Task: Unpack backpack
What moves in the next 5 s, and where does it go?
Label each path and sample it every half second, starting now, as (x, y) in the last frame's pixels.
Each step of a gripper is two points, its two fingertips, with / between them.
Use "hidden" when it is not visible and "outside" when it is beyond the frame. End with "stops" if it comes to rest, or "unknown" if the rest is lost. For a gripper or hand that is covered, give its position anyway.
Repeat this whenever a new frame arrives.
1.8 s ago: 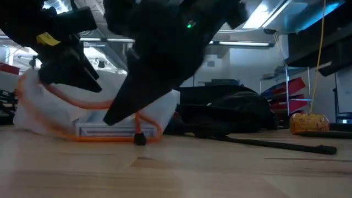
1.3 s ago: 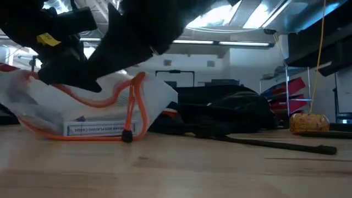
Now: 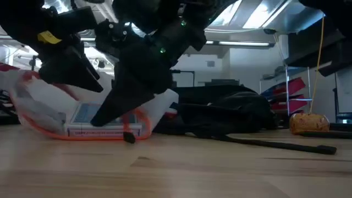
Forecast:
white mesh pouch with orange zipper: (86, 105) (88, 105) (92, 105) stops
box of playing cards: (103, 121) (108, 128) (103, 142) (111, 147) (198, 149) (287, 139) (338, 130) hidden hidden hidden hidden
soft white packet: (48, 118) (54, 120) (77, 126) (87, 127) stops
right gripper: (94, 125)/(108, 112) (103, 134)/(112, 124) (115, 151)/(112, 133) (135, 157)/(129, 137) (231, 164)/(196, 140) outside outside outside outside outside outside

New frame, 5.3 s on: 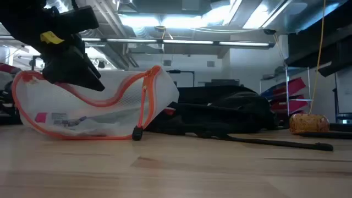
soft white packet: (88, 128) (88, 128) (88, 128) (87, 128) (88, 128) (91, 129) (96, 120) (109, 70) (121, 19) (245, 36) (289, 74)
right gripper: outside outside outside outside outside outside (88, 119)/(85, 112) (111, 65)/(111, 58) (135, 11)/(137, 4) (257, 23)/(263, 20) (291, 68)/(297, 65)

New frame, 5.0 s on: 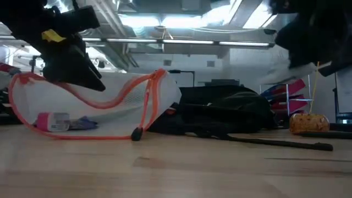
white mesh pouch with orange zipper: (92, 105) (92, 105) (92, 105) (92, 105) (92, 105) (90, 105) (94, 111) (98, 118) (99, 121) (99, 120) (98, 118)
soft white packet: (289, 74) (307, 91) (317, 113) (330, 124) stops
left gripper: (105, 90)/(102, 87) (105, 90)/(103, 87) (105, 90)/(103, 87) (105, 90)/(103, 87) (106, 89)/(104, 86) (106, 89)/(103, 86) (112, 91)/(112, 86) (118, 93)/(120, 85) (101, 99)/(112, 85) (67, 109)/(91, 86) (47, 112)/(79, 82)
right gripper: (291, 68)/(297, 65) (311, 84)/(318, 82) (308, 95)/(321, 93) (290, 79)/(308, 74) outside (92, 58)/(105, 55) (97, 92)/(105, 85) (101, 127)/(105, 115) (113, 135)/(113, 122) (129, 125)/(128, 116) (139, 111)/(137, 104)

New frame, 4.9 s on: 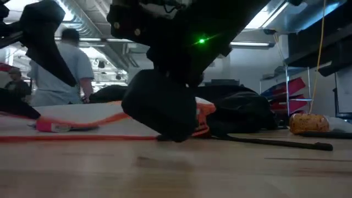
white mesh pouch with orange zipper: (99, 120) (93, 110) (89, 103) (87, 100) (88, 97) (99, 96) (108, 92) (113, 90) (117, 88) (118, 88) (120, 87)
small white container with pink cap: (53, 123) (51, 122) (50, 122) (51, 122) (52, 122) (55, 122) (71, 122) (78, 122) (81, 123) (87, 122) (92, 122)
purple wrapped snack bar: (76, 125) (74, 125) (73, 125) (74, 124) (74, 124) (78, 125) (89, 126) (95, 127) (99, 127) (102, 128) (104, 128)
left gripper: (40, 117)/(75, 86) (76, 93)/(95, 65) (92, 87)/(102, 63) (93, 93)/(100, 73) (96, 96)/(99, 82) (108, 88)/(107, 82) (127, 74)/(125, 69) (137, 64)/(136, 60) (145, 56)/(144, 52) (148, 55)/(147, 51) (152, 53)/(150, 49)
right gripper: (142, 117)/(140, 110) (128, 88)/(127, 81) (123, 74)/(122, 67) (125, 71)/(124, 63) (121, 66)/(122, 57) (96, 58)/(103, 45) (104, 93)/(123, 75) (115, 85)/(138, 67) (125, 64)/(149, 48) (114, 79)/(131, 63) (103, 94)/(113, 78)

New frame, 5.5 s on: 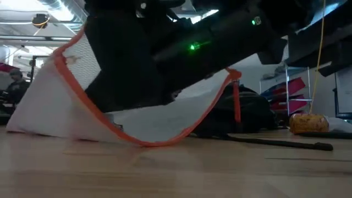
small white container with pink cap: (97, 122) hidden hidden (143, 101) (216, 78) (289, 54) (315, 51) (323, 81) (332, 116) (335, 125) (337, 130)
purple wrapped snack bar: (107, 129) hidden hidden (90, 126) stops
left gripper: (155, 52)/(153, 48) (157, 49)/(156, 45) (159, 45)/(157, 41) (159, 43)/(158, 39) (159, 46)/(158, 42) (159, 48)/(157, 45) stops
right gripper: (92, 109)/(95, 93) (101, 120)/(96, 104) (104, 121)/(102, 107) (131, 104)/(139, 93) (204, 82)/(211, 67) (277, 59)/(284, 42) (303, 54)/(309, 43) (310, 81)/(317, 73) (320, 115)/(327, 107) (286, 64)/(293, 66) (228, 41)/(229, 40)

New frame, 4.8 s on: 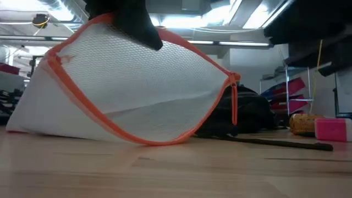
white mesh pouch with orange zipper: (122, 85) (122, 85) (115, 87) (113, 88) (114, 87) (110, 86) (109, 85) (117, 84) stops
purple wrapped snack bar: (88, 126) (88, 126) (91, 127) (88, 127) (88, 127) (88, 122) (115, 108) (175, 100) (202, 138) stops
left gripper: (161, 49)/(159, 45) (161, 49)/(159, 45) (154, 54)/(152, 50) (151, 59)/(150, 56) (153, 57)/(152, 53) (152, 56)/(150, 52) (152, 54)/(150, 50) (157, 51)/(155, 47) stops
right gripper: (266, 34)/(273, 42) (171, 51)/(164, 37) (82, 113)/(96, 99) (97, 131)/(96, 114) (98, 128)/(96, 119) (103, 118)/(103, 113) (138, 85)/(140, 80) (205, 40)/(207, 38) (248, 30)/(252, 33) (207, 95)/(219, 89) (173, 152)/(193, 135)

